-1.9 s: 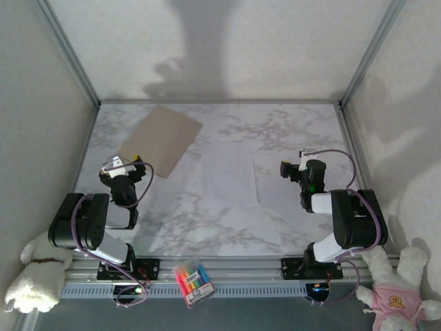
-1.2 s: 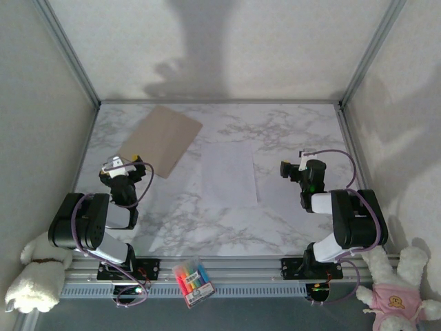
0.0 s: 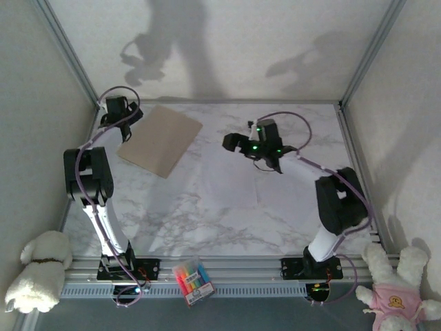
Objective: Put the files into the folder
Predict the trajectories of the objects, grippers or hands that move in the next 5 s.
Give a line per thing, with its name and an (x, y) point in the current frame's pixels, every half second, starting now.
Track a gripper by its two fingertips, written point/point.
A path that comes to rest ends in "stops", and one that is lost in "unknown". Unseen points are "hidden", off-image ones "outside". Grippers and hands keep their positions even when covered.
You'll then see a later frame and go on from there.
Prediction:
robot's left gripper: (115, 122)/(134, 110) (122, 133)/(139, 122) (129, 140)/(147, 130) (136, 154)/(154, 143) (136, 152)/(153, 141) (136, 148)/(153, 137) (138, 148)/(155, 137) (138, 148)/(155, 137) (130, 140)/(149, 130) (131, 145)/(149, 135) (133, 144)/(152, 134)
robot's right gripper: (225, 142)/(241, 149) (189, 148)/(205, 155) (180, 146)/(195, 153) (177, 147)/(193, 154) (177, 148)/(194, 154) (177, 148)/(194, 154) (173, 148)/(189, 155) stops

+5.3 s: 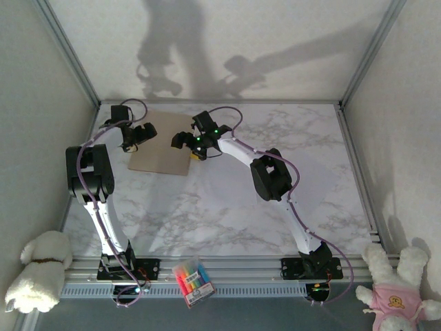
brown cardboard folder: (164, 141) (164, 141) (164, 141) (165, 141) (166, 142) (167, 143) (167, 142) (168, 142) (170, 141) (173, 142) (181, 144)
white paper sheet: (228, 174) (228, 174) (228, 174) (228, 174) (228, 174) (228, 174) (228, 174) (228, 174) (229, 174) (232, 174) (239, 175)
robot's left gripper: (135, 144)/(153, 134) (133, 148)/(152, 139) (136, 149)/(154, 140) (137, 149)/(154, 140) (138, 150)/(155, 141) (138, 151)/(155, 141) (137, 150)/(154, 140) (140, 151)/(157, 141) (142, 153)/(158, 142) (143, 155)/(159, 144) (153, 155)/(168, 144)
robot's right gripper: (174, 148)/(190, 156) (173, 147)/(190, 156) (173, 146)/(189, 156) (173, 145)/(189, 157) (175, 145)/(190, 157) (176, 146)/(191, 159) (176, 139)/(189, 153) (174, 136)/(185, 151) (177, 140)/(186, 150) (185, 147)/(186, 148) (190, 144)/(190, 144)

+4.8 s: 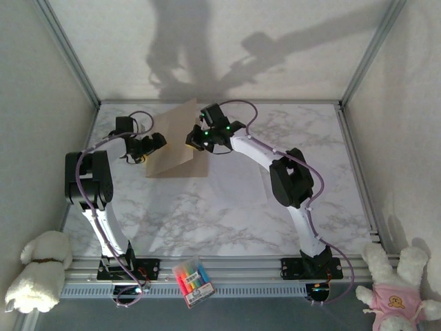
brown cardboard folder: (176, 143) (188, 147) (207, 153) (218, 156) (216, 155) (209, 154) (198, 153) (196, 158) stops
white paper sheet: (236, 174) (245, 176) (246, 176) (248, 177) stops
robot's left gripper: (149, 155)/(164, 144) (161, 158)/(177, 148) (175, 162)/(191, 153) (184, 162)/(200, 152) (166, 145)/(185, 138) (150, 145)/(172, 140) (121, 148)/(145, 139) (131, 150)/(154, 141) (164, 152)/(185, 145) (225, 150)/(246, 149) (268, 157)/(288, 159)
robot's right gripper: (187, 144)/(188, 145) (197, 149)/(198, 149) (210, 152)/(211, 152) (218, 150)/(225, 153) (199, 133)/(214, 140) (173, 125)/(190, 136) (151, 144)/(167, 155) (152, 148)/(169, 158) (208, 129)/(225, 139) (286, 159)/(300, 174) (299, 181)/(309, 197)

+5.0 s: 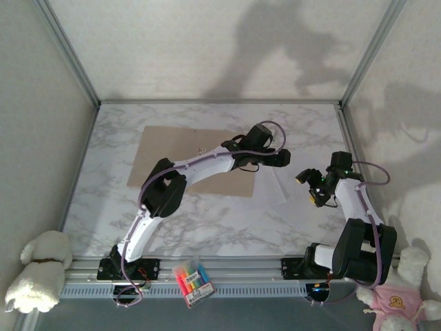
robot's left gripper: (268, 157)/(288, 159) (257, 167)/(277, 166) (240, 160)/(259, 158) (228, 165)/(247, 161) (229, 166)/(248, 163) (230, 169)/(248, 165) stops
robot's right gripper: (299, 181)/(309, 197) (285, 178)/(294, 190) (274, 164)/(285, 173) (270, 167)/(280, 173) (270, 171)/(280, 177) (269, 174)/(280, 179) (266, 174)/(277, 179) (263, 173)/(273, 179) (260, 174)/(270, 179) (258, 175)/(267, 180) (258, 177)/(267, 180)

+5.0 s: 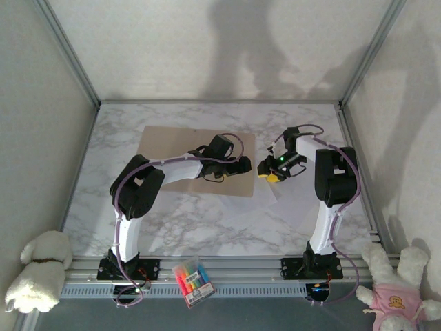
white paper sheet: (241, 181) (240, 183) (239, 184) (238, 186) (239, 186) (238, 186) (238, 185) (238, 185) (241, 181) (261, 164) (276, 150)
robot's left gripper: (230, 172)/(249, 168) (223, 172)/(243, 167) (213, 195)/(228, 190) (213, 198)/(229, 192) (214, 197)/(230, 192) (214, 197)/(230, 192) (214, 197)/(230, 192) (215, 197)/(231, 192) (215, 197)/(231, 192) (212, 195)/(232, 190) (196, 176)/(216, 168)
robot's right gripper: (258, 177)/(267, 180) (259, 178)/(267, 181) (256, 183)/(264, 186) (257, 185)/(265, 189) (256, 186)/(265, 190) (254, 186)/(262, 189) (256, 186)/(261, 188) (253, 183)/(258, 185) (254, 184)/(255, 184) (266, 175)/(266, 175) (285, 144)/(285, 144)

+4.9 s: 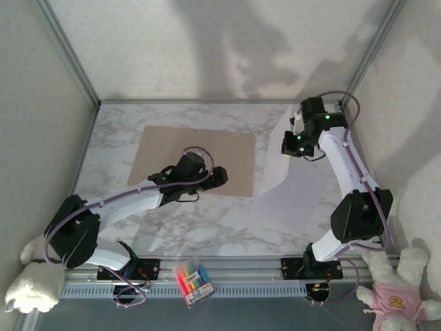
white paper sheet: (277, 150) (270, 146) (264, 143) (257, 139) (233, 137) (209, 134) (192, 139) (196, 131) (189, 133) (187, 135) (184, 139)
robot's left gripper: (203, 182)/(224, 176) (178, 167)/(198, 158) (166, 170)/(184, 160) (179, 175)/(196, 167) (186, 174)/(203, 167) (141, 174)/(157, 159) (141, 183)/(157, 169) stops
robot's right gripper: (284, 153)/(284, 153) (274, 125)/(274, 125) (260, 128)/(260, 128) (263, 139)/(263, 139) (251, 134)/(251, 134) (207, 131)/(207, 131) (207, 139)/(207, 139) (208, 133)/(208, 133) (204, 134)/(204, 134) (201, 139)/(201, 139) (199, 141)/(199, 141)

